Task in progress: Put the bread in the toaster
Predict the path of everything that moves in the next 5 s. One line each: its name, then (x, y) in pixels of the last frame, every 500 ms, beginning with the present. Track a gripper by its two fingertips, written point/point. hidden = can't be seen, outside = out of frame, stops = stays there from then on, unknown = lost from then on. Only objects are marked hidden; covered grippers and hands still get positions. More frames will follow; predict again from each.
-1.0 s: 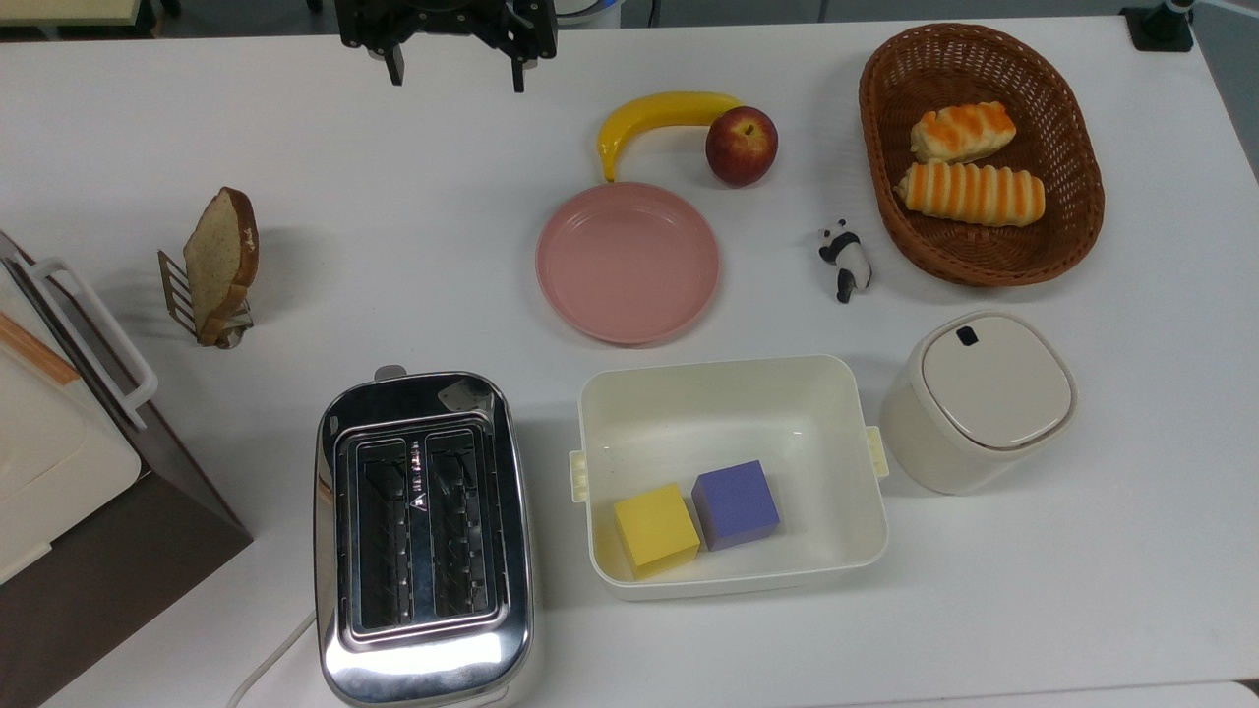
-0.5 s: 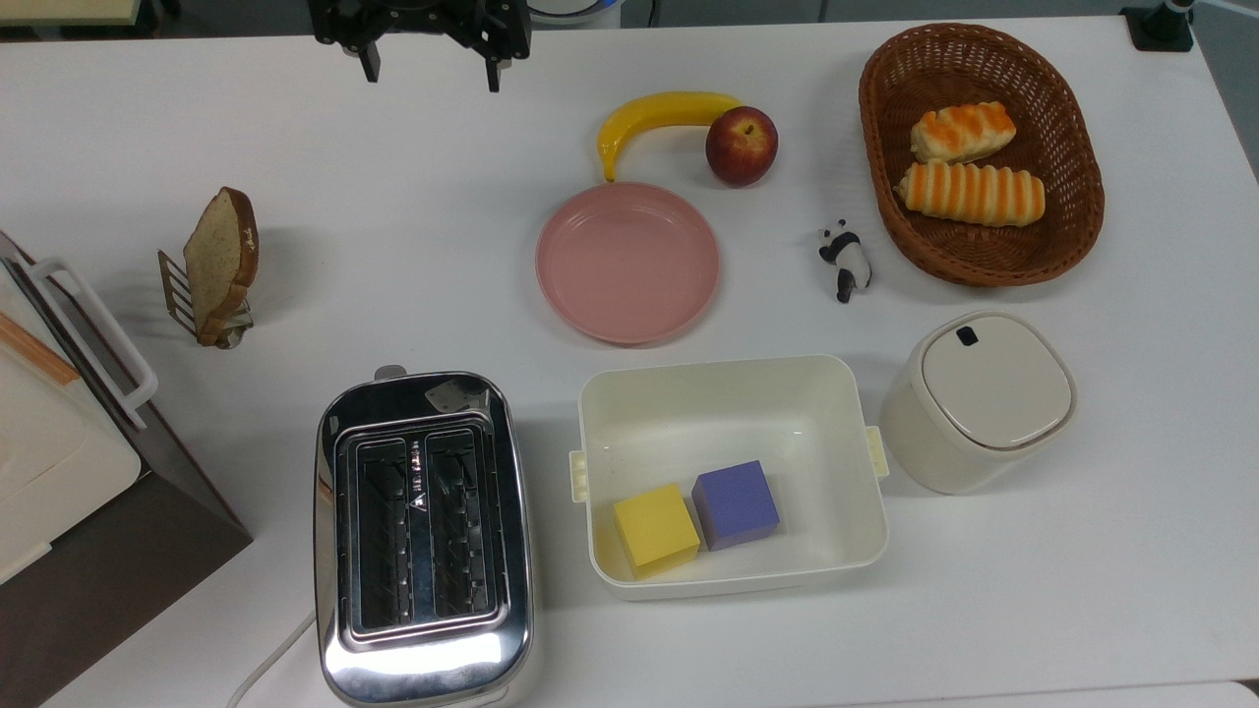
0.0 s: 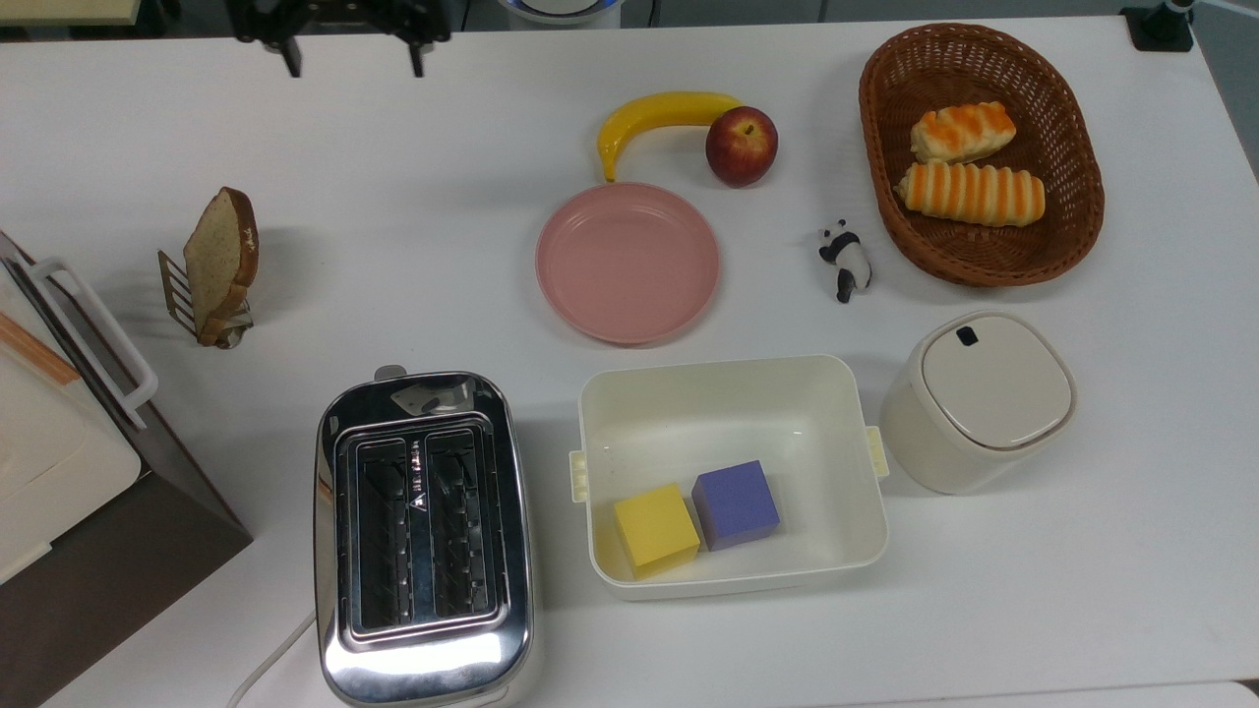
slice of bread: (220, 264) (220, 264) (220, 264) (220, 264) (211, 262) (175, 259) (171, 284) (197, 311) (268, 366) (353, 441) (438, 466)
gripper: (302, 68)/(415, 69) (251, 109)/(358, 116) (179, 142)/(281, 145) (196, 192)/(271, 191) (215, 193)/(236, 192) (169, 183)/(175, 183) (169, 194)/(176, 194) (225, 203)/(232, 203) (317, 247)/(325, 247) (400, 329)/(407, 329) (475, 357)/(482, 357)

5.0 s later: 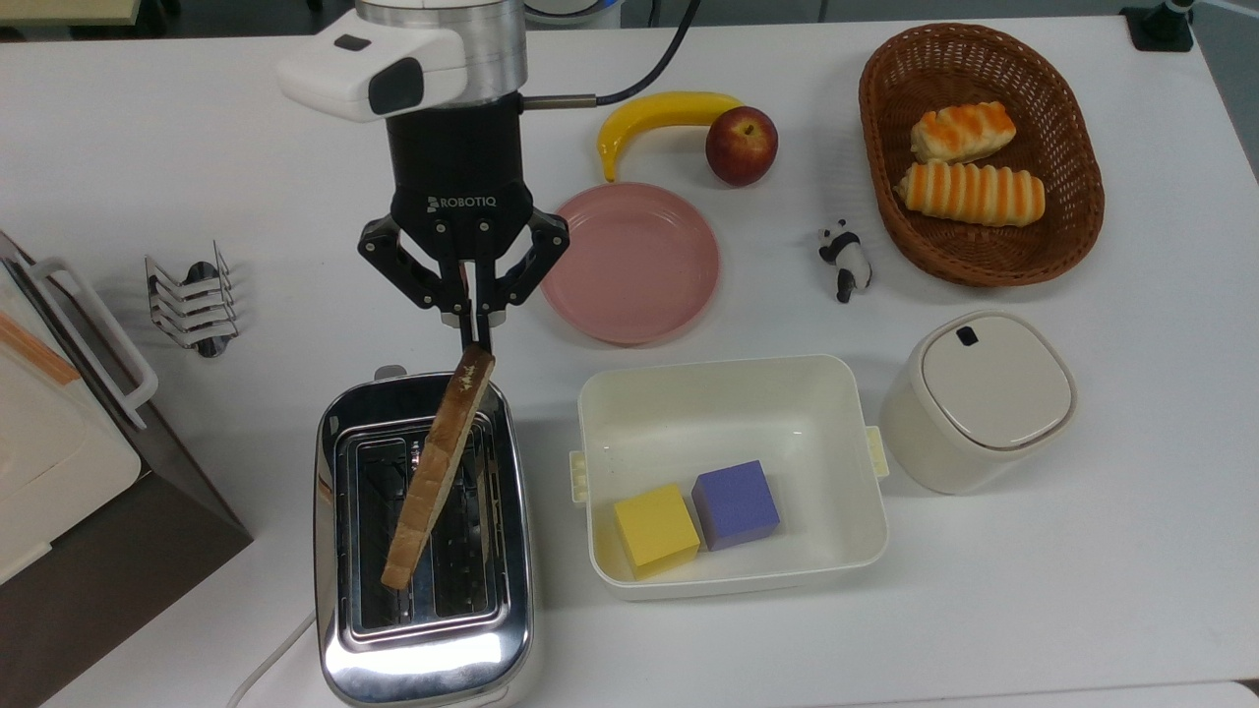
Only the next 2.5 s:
slice of bread: (437, 466) (454, 468) (462, 503) (444, 526) (463, 522) (468, 521)
gripper: (473, 357)/(480, 357) (489, 364)/(495, 364) (471, 366)/(504, 364) (427, 362)/(494, 359) (431, 266)/(513, 262) (410, 114)/(524, 113)

